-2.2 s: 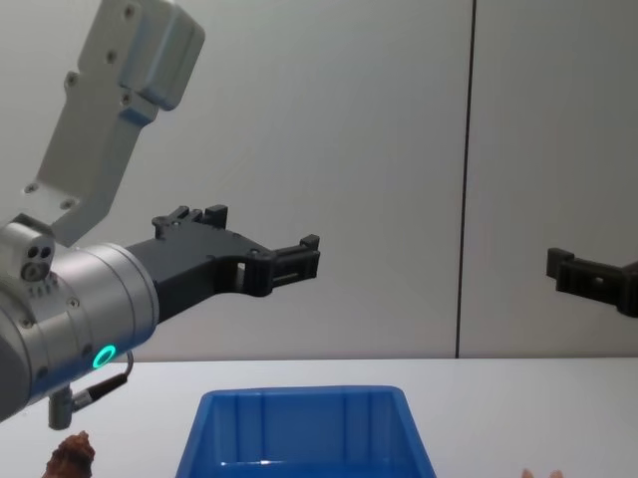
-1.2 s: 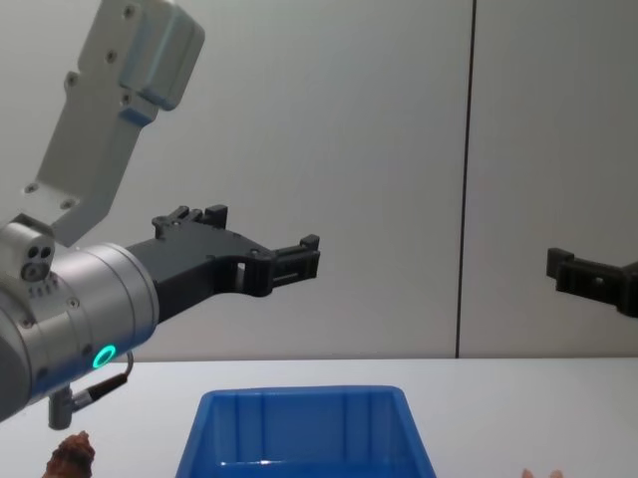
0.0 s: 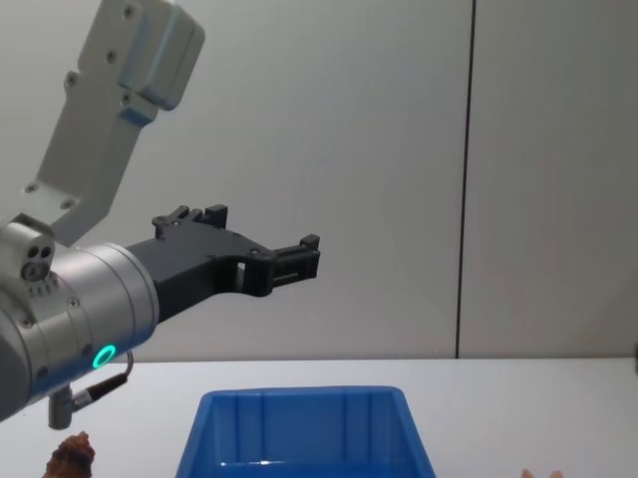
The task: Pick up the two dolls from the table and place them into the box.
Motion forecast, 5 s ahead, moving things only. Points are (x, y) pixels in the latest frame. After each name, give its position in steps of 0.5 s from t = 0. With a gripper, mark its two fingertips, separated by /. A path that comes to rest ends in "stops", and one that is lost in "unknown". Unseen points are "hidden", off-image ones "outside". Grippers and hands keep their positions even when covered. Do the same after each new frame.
blue toy: hidden hidden hidden hidden hidden hidden hidden hidden (591, 347) (478, 369) (366, 392)
right gripper: outside outside outside outside outside outside outside outside (574, 370)/(611, 355) (463, 392)/(498, 374) (352, 415)/(385, 394)

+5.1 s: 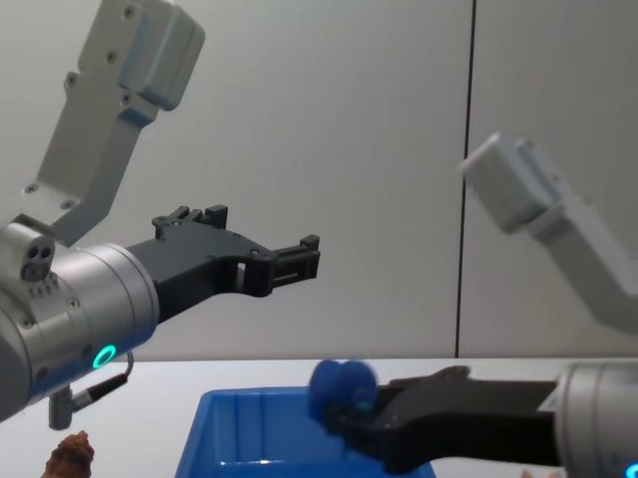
pink toy pig: (542, 476) hidden (542, 476) (542, 476) (542, 476) (542, 476) (542, 476) (542, 476) (543, 475) (531, 474) (525, 468)
right gripper: (330, 419)/(363, 397) (266, 456)/(324, 414) (312, 424)/(385, 376) outside outside outside outside outside outside outside outside

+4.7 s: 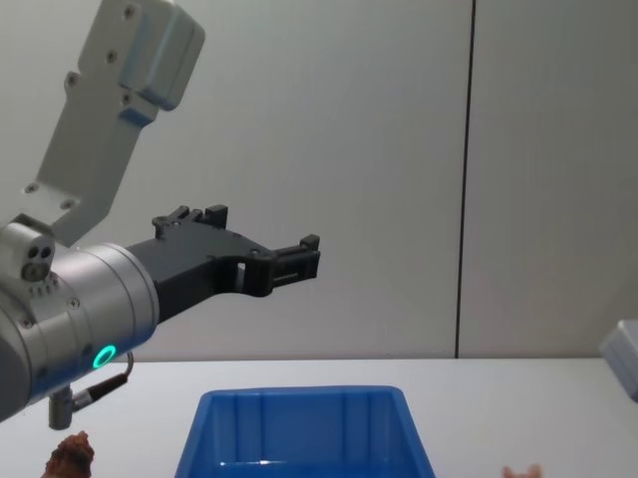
pink toy pig: (522, 474) (526, 464) (474, 389) (404, 381) (307, 473) (304, 472) (311, 471) stops
left gripper: (219, 220)/(313, 255) (219, 220)/(313, 255) (219, 220)/(313, 255) (219, 220)/(313, 255) (219, 220)/(313, 255) (219, 220)/(313, 255) (219, 220)/(313, 255) (213, 225)/(304, 263) (181, 254)/(269, 295) (108, 319)/(196, 362) (36, 384)/(123, 429)
right gripper: outside outside outside (394, 404)/(440, 376) (333, 447)/(381, 409) (312, 465)/(386, 409) (365, 380)/(438, 339) (461, 351)/(540, 330) (527, 332)/(607, 326) (549, 332)/(621, 327) (572, 332)/(635, 327)

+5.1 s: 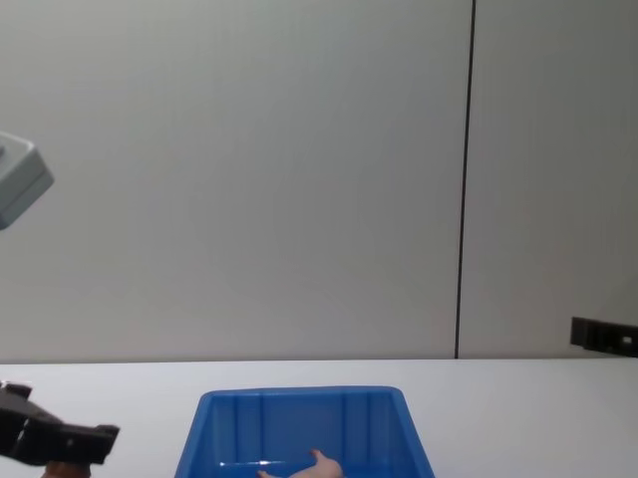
brown toy lion: (69, 462) (69, 462) (69, 462) (69, 462) (60, 461) (54, 459) (80, 409) (146, 363) (228, 338) hidden hidden
left gripper: (22, 397)/(109, 442) (0, 433)/(60, 472) outside outside outside outside (90, 382)/(113, 397) (142, 370)/(163, 383) (228, 350)/(247, 358) (268, 381)/(289, 387) (279, 376)/(300, 382)

